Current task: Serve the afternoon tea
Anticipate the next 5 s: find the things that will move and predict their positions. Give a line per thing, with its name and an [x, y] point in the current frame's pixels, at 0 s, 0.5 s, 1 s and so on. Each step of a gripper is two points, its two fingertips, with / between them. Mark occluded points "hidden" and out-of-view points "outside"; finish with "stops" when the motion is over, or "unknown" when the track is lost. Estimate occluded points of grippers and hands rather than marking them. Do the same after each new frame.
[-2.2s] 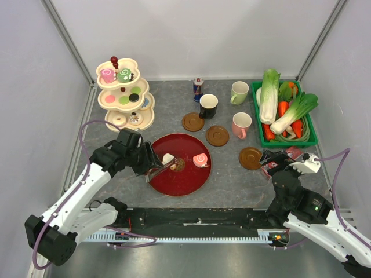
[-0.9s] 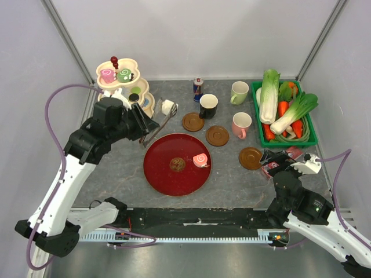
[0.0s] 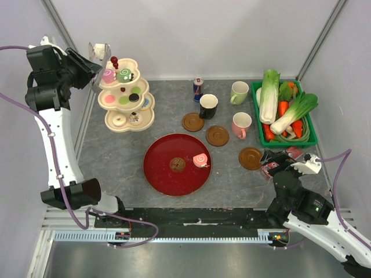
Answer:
metal tongs: [99, 65] [100, 66] [100, 67] [98, 66] [100, 60] [98, 65] [119, 94] [150, 127] stops
white cake roll: [101, 52] [102, 54] [103, 56] [104, 57] [108, 49] [102, 54] [95, 68] [100, 90] stops
robot's left gripper: [95, 73]/[100, 67] [95, 74]/[100, 67] [95, 74]/[101, 67] [94, 73]/[98, 67] [94, 67]/[98, 61] [93, 74]/[97, 67] [87, 77]/[91, 70] [91, 88]/[97, 77] [104, 128]/[110, 114] [128, 145]/[132, 132] [134, 140]/[136, 135]

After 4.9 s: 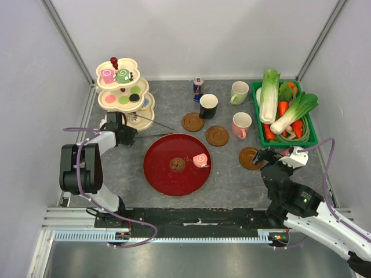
metal tongs: [150, 127] [151, 127] [150, 127] [154, 146] [168, 157] [179, 153] [183, 151] [191, 144] [195, 135] stops
salmon-pink swirl cake roll: [201, 160] [202, 167] [202, 171] stops
round red tray: [177, 164] [178, 172] [179, 175] stops
robot's left gripper: [133, 140]/[136, 133] [135, 135]/[135, 135] [133, 125]/[133, 125] [137, 138]/[137, 138] [157, 142]/[157, 142] [167, 136]/[167, 136] [171, 135]/[171, 135] [169, 137]/[181, 134] [187, 148]/[197, 154] [191, 149]/[204, 156] [194, 142]/[204, 148]
robot's right gripper: [260, 149]/[279, 158] [260, 149]/[279, 158] [248, 148]/[269, 153] [220, 144]/[240, 142] [185, 155]/[200, 146] [180, 143]/[197, 138] [188, 137]/[192, 137] [200, 129]/[204, 130] [204, 120]/[209, 122] [204, 123]/[209, 125] [203, 124]/[208, 126]

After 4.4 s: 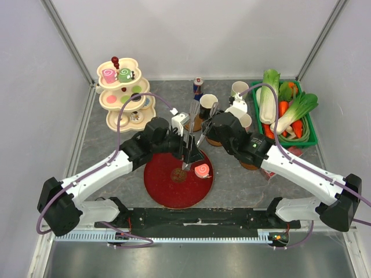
metal tongs: [197, 133] [195, 135] [191, 139] [175, 165] [175, 182] [181, 183] [183, 184] [184, 184] [184, 179] [167, 136] [145, 94]
salmon-pink swirl cake roll: [202, 171] [202, 171] [202, 171] [202, 171] [202, 171] [202, 171] [202, 170] [202, 170] [206, 164] [186, 114] [156, 73]
robot's left gripper: [192, 149]/[204, 157] [193, 142]/[204, 148] [191, 146]/[199, 150] [169, 173]/[179, 176] [168, 192]/[179, 192] [178, 196]/[188, 193] [182, 197]/[189, 194] [184, 196]/[189, 194] [186, 190]/[190, 188] [174, 152]/[177, 150] [137, 80]/[140, 77]
robot's right gripper: [204, 123]/[209, 125] [203, 124]/[208, 126] [202, 119]/[219, 126] [234, 122]/[254, 128] [238, 128]/[258, 134] [240, 132]/[260, 138] [243, 132]/[263, 139] [244, 134]/[265, 140] [249, 133]/[269, 140] [251, 132]/[271, 140] [252, 130]/[273, 138]

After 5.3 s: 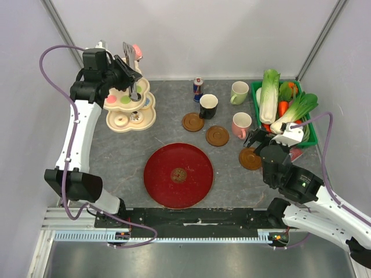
metal tongs: [131, 70] [126, 71] [124, 74] [123, 75] [121, 71] [128, 81] [139, 100] [149, 147] [129, 168] stops
salmon-pink swirl cake roll: [136, 52] [128, 56] [124, 61] [124, 61] [123, 60] stops
robot's left gripper: [137, 78]/[140, 75] [133, 79]/[137, 76] [130, 83]/[133, 80] [129, 84]/[133, 80] [125, 81]/[131, 76] [123, 79]/[130, 73] [154, 112]/[160, 110] [147, 157]/[153, 155] [126, 175]/[134, 168] [123, 159]/[137, 145] [132, 159]/[146, 147]
robot's right gripper: [252, 130]/[273, 137] [252, 129]/[274, 137] [253, 129]/[275, 137] [253, 128]/[274, 136] [253, 128]/[274, 136] [251, 128]/[273, 136] [251, 129]/[272, 137] [251, 132]/[272, 139] [235, 138]/[256, 141] [200, 125]/[220, 128] [194, 114]/[211, 119]

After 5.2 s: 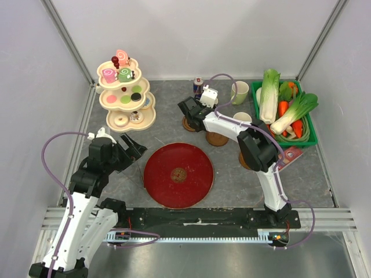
black mug: [208, 107] [208, 107] [196, 113] stops
pink mug: [241, 125] [241, 125] [241, 125] [241, 125] [241, 125] [241, 124] [240, 124] [237, 117] [223, 128] [220, 131] [220, 131]
robot's left gripper: [131, 159]/[145, 148] [131, 162]/[145, 151] [131, 162]/[145, 151] [132, 163]/[146, 152] [134, 163]/[148, 153] [136, 165]/[150, 155] [135, 165]/[149, 155] [134, 166]/[148, 156] [134, 166]/[148, 156] [133, 166]/[148, 156] [132, 159]/[147, 149]
robot's right gripper: [201, 111]/[211, 115] [207, 113]/[210, 113] [191, 120]/[194, 120] [185, 123]/[201, 123] [203, 114]/[224, 116] [231, 135]/[251, 136] [237, 135]/[242, 135] [235, 127]/[238, 127] [221, 137]/[223, 137] [212, 136]/[231, 135] [227, 100]/[246, 103]

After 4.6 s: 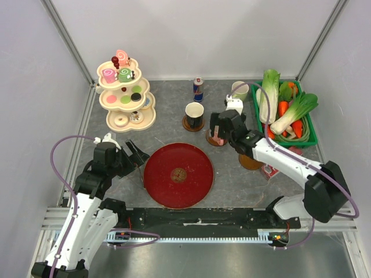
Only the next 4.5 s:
light green mug: [239, 93] [239, 93] [239, 93] hidden [253, 129] [254, 144] [254, 149] stops
robot's left gripper: [133, 166]/[148, 156] [132, 157]/[146, 146] [131, 153]/[146, 143] [130, 154]/[145, 143] [132, 157]/[146, 147] [133, 160]/[148, 151] stops
robot's right gripper: [213, 127]/[233, 127] [226, 102]/[243, 105] [228, 96]/[240, 101] [241, 107]/[243, 107] [256, 129]/[258, 129] [254, 153]/[256, 153] [252, 158]/[255, 159] [246, 154]/[266, 160] [252, 123]/[273, 131] [286, 112]/[302, 126]

